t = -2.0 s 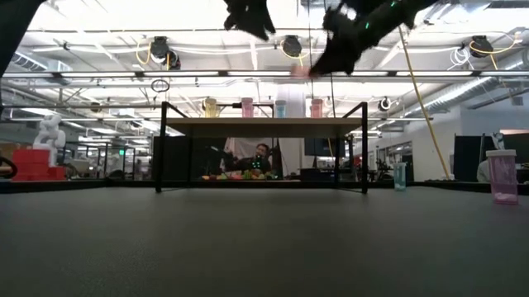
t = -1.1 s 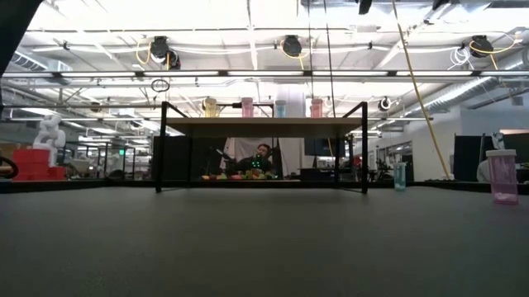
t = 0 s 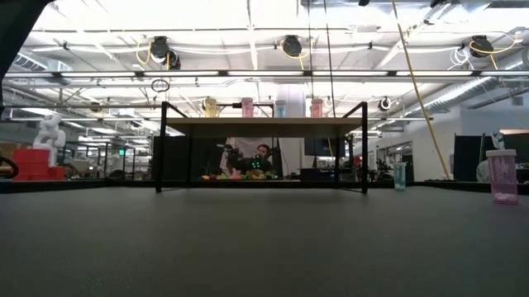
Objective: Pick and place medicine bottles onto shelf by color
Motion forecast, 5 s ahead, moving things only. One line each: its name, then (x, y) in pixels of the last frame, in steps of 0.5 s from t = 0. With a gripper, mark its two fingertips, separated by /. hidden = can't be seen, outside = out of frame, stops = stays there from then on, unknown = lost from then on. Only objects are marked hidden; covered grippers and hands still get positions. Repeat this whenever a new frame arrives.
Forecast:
red medicine bottle: hidden hidden hidden hidden hidden hidden (316, 78) (319, 87) (323, 99) (319, 105) (319, 105)
left gripper: outside outside outside outside outside outside (320, 65)/(321, 61) (323, 74)/(324, 70) (328, 85)/(328, 82) (326, 93)/(326, 90) (326, 93)/(326, 90)
right gripper: outside outside outside outside outside outside (377, 28)/(386, 38) (370, 28)/(379, 37) (366, 27)/(375, 37) stops

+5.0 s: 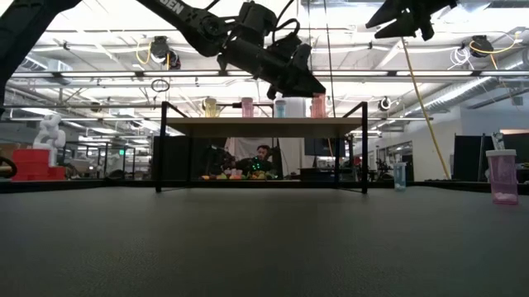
left gripper: (326, 93)/(326, 90) (326, 91)/(323, 91) (324, 72)/(310, 81) (323, 9)/(309, 14) (393, 21)/(374, 26) (442, 58)/(418, 64) (455, 75)/(429, 80) (433, 98)/(410, 102) outside outside outside
right gripper: (365, 27)/(374, 37) (365, 26)/(374, 36) (365, 27)/(374, 38) (368, 29)/(375, 43) (381, 26)/(394, 44) (394, 32)/(414, 51) (399, 43)/(415, 60) (397, 67)/(424, 89) (408, 125)/(425, 129) (403, 148)/(418, 148) (393, 162)/(409, 163)

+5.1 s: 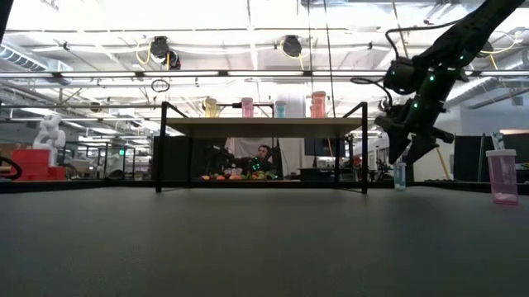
teal medicine bottle: (400, 177) (401, 177) (411, 160) (402, 114) (344, 58) (294, 63) (277, 85) (279, 93) (281, 101) stops
left gripper: outside outside outside outside (188, 18)/(206, 7) (179, 25)/(195, 18) (175, 30)/(189, 27) (177, 32)/(190, 29) (179, 33)/(192, 31) (185, 32)/(198, 28) (191, 30)/(204, 24)
right gripper: (391, 164)/(407, 166) (392, 168)/(407, 168) (404, 151)/(417, 151) (396, 103)/(407, 105) (343, 45)/(351, 50) (291, 51)/(300, 54) (271, 75)/(282, 76) (273, 84)/(285, 85) (274, 92)/(287, 93) (282, 73)/(294, 77) (288, 51)/(300, 57)

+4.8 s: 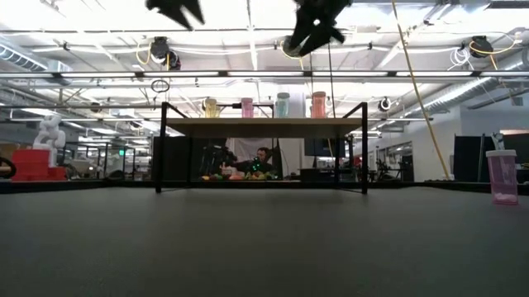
left gripper: (191, 30)/(204, 24) outside outside outside outside (527, 76)/(512, 83) (527, 108)/(507, 112) (527, 135)/(500, 137) (527, 149)/(495, 150) (527, 152)/(500, 152) (513, 147)/(494, 149)
right gripper: (288, 51)/(300, 57) outside (406, 31)/(413, 42) outside outside outside outside (407, 18)/(412, 36) (405, 14)/(412, 35) (404, 14)/(411, 35) (398, 9)/(406, 32)

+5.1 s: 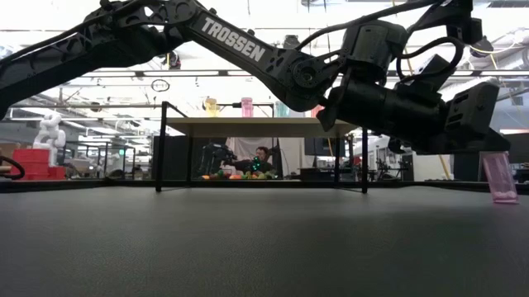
pink medicine bottle: (499, 176) (503, 177) (508, 177) (508, 177) (508, 177) (492, 136) (448, 83) (408, 64) (335, 62) (270, 77) (250, 90)
left gripper: (510, 146)/(493, 148) (523, 152)/(497, 153) (521, 163)/(500, 163) (527, 154)/(506, 155) (525, 153)/(508, 153) (506, 111)/(493, 113) (461, 58)/(452, 61) (423, 40)/(416, 43) (347, 41)/(342, 44) (278, 63)/(274, 62) (257, 77)/(253, 75)
right gripper: (397, 8)/(405, 31) (397, 7)/(404, 26) (400, 2)/(402, 25) (400, 2)/(404, 25) (400, 2)/(404, 25) (401, 1)/(407, 23) (405, 0)/(412, 16) (407, 0)/(414, 14) (406, 1)/(412, 18) (395, 2)/(401, 20) (386, 6)/(392, 23)

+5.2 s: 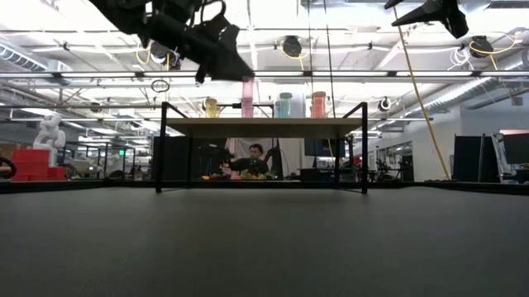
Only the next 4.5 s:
pink medicine bottle: (248, 92) (246, 101) stops
left gripper: (254, 77)/(250, 75) (251, 85)/(247, 83) (253, 87)/(248, 85) (252, 90)/(247, 89) (257, 83)/(250, 84) (282, 51)/(270, 53) (306, 19)/(290, 22) (388, 0)/(366, 4) outside outside

